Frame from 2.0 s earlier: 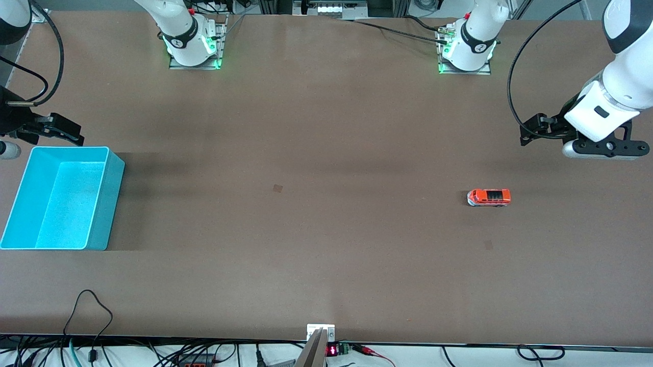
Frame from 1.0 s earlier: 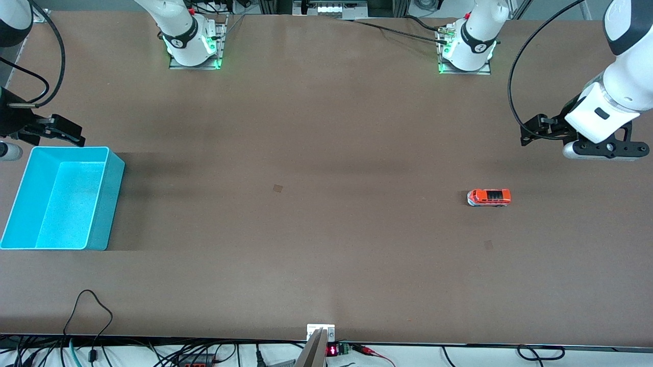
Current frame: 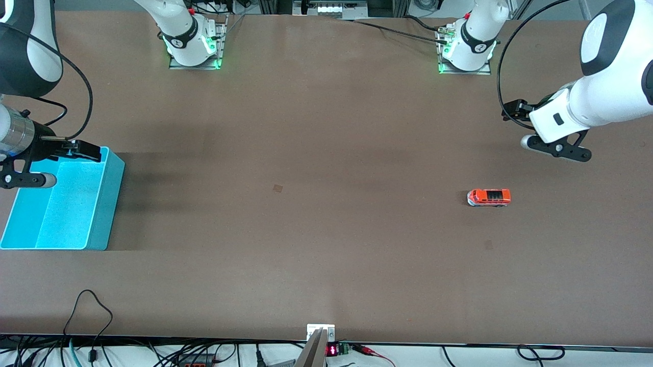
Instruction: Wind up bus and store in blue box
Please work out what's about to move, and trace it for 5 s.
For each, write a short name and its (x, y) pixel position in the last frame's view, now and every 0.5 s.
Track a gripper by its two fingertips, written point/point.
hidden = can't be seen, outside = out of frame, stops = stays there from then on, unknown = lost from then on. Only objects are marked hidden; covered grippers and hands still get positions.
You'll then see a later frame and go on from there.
orange toy bus: (489, 198) (489, 198) (489, 198) (489, 198) (489, 198) (489, 198) (489, 198) (507, 198) (535, 198) (550, 197) (544, 195)
robot's left gripper: (506, 117)/(541, 126) (506, 125)/(530, 150) (506, 163)/(516, 192) (498, 176)/(503, 203) (492, 183)/(498, 208) (489, 189)/(493, 206) (489, 191)/(492, 205) (500, 191)/(502, 205) (542, 191)/(546, 205) (556, 191)/(561, 204) (543, 181)/(548, 205)

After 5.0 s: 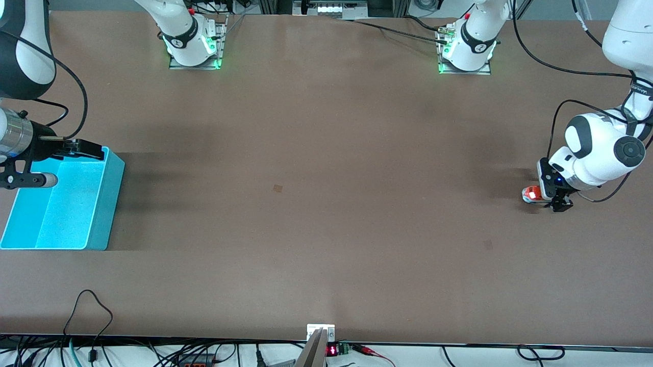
orange toy bus: (544, 195) (491, 195) (390, 196) (252, 198) (156, 201) (140, 202) stops
robot's left gripper: (543, 181)/(548, 205) (547, 174)/(552, 201) (547, 160)/(556, 188) (547, 149)/(558, 178) (542, 143)/(555, 173) (515, 124)/(538, 150) (498, 123)/(533, 133) (526, 151)/(565, 155) (523, 129)/(562, 134) (520, 128)/(560, 134) (514, 126)/(553, 132)
robot's right gripper: (64, 156)/(101, 156) (64, 156)/(101, 156) (64, 156)/(101, 156) (64, 156)/(101, 156) (65, 156)/(101, 156) (68, 157)/(104, 156) (91, 165)/(124, 156) (111, 181)/(135, 161) (121, 200)/(134, 173) (128, 200)/(139, 175) (129, 206)/(140, 182)

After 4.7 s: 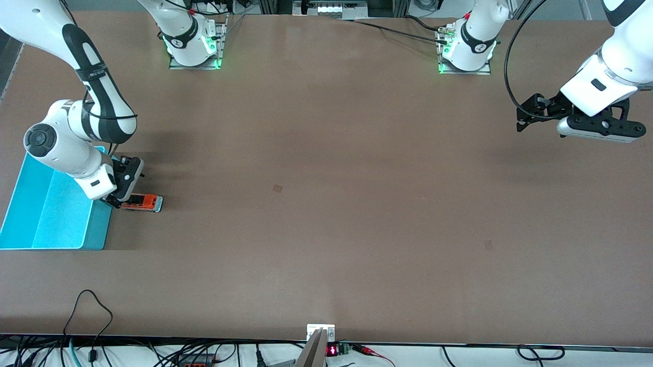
orange toy bus: (140, 202) (140, 202) (140, 202) (139, 204) (119, 206) (75, 197) (70, 191) (67, 187) (72, 188) stops
robot's right gripper: (129, 202)/(140, 177) (128, 209)/(138, 184) (136, 211)/(145, 187) (138, 209)/(144, 196) (118, 216)/(131, 203) (55, 193)/(74, 186) (52, 189)/(70, 187) (62, 190)/(79, 189) (45, 194)/(74, 192) (17, 175)/(55, 169) (22, 118)/(66, 112)

